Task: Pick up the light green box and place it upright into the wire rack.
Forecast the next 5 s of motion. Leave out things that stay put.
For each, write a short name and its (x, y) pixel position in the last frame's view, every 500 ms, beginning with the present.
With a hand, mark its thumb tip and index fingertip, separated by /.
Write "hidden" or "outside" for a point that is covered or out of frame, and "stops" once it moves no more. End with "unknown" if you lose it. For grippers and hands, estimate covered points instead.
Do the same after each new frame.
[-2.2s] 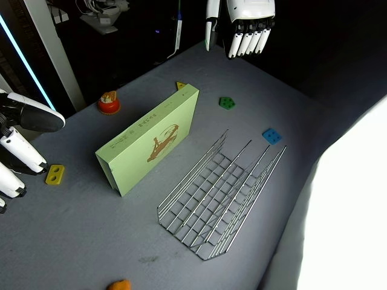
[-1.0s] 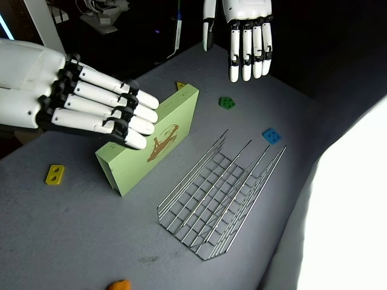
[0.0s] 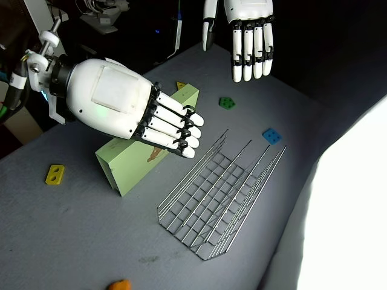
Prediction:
light green box: (149, 138) (149, 138) (148, 137) (147, 137) (148, 138) (148, 138) (147, 130) (160, 122) (186, 129) (204, 129) (205, 132)
left robot hand: (138, 101)/(202, 122) (142, 104)/(200, 123) (144, 108)/(190, 124) (145, 112)/(181, 125) (145, 111)/(188, 124) (145, 112)/(187, 124) (148, 103)/(179, 112) (163, 89)/(199, 96) (192, 92)/(230, 98) (211, 96)/(244, 99) (211, 100)/(244, 103)

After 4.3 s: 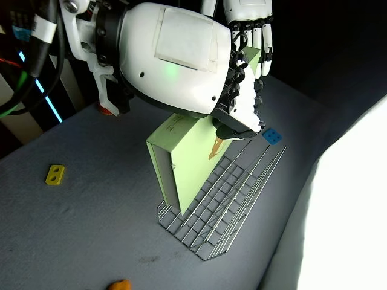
light green box: (203, 128) (205, 131) (206, 133) (207, 135) (210, 139) (214, 144) (223, 137) (215, 152) (213, 167) (212, 175) (209, 175)
left robot hand: (210, 94)/(244, 97) (211, 99)/(244, 102) (211, 103)/(244, 106) (212, 108)/(244, 111) (212, 117)/(244, 120) (215, 129)/(247, 134) (226, 119)/(259, 125) (216, 136)/(248, 141) (212, 152)/(244, 156) (212, 160)/(241, 165) (209, 159)/(239, 161)
right robot hand: (199, 48)/(236, 82) (199, 49)/(235, 81) (198, 49)/(234, 80) (198, 50)/(234, 79) (198, 50)/(233, 80) (199, 51)/(232, 83) (200, 51)/(232, 82) (202, 52)/(231, 83) stops

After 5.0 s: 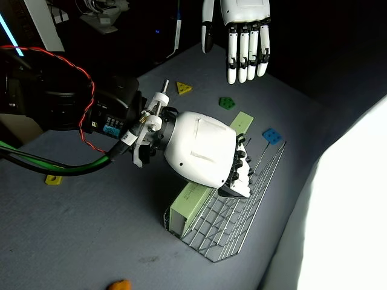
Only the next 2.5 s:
left robot hand: (209, 159)/(239, 161) (207, 159)/(242, 163) (205, 160)/(244, 165) (204, 161)/(246, 167) (198, 154)/(249, 163) (148, 157)/(217, 177)

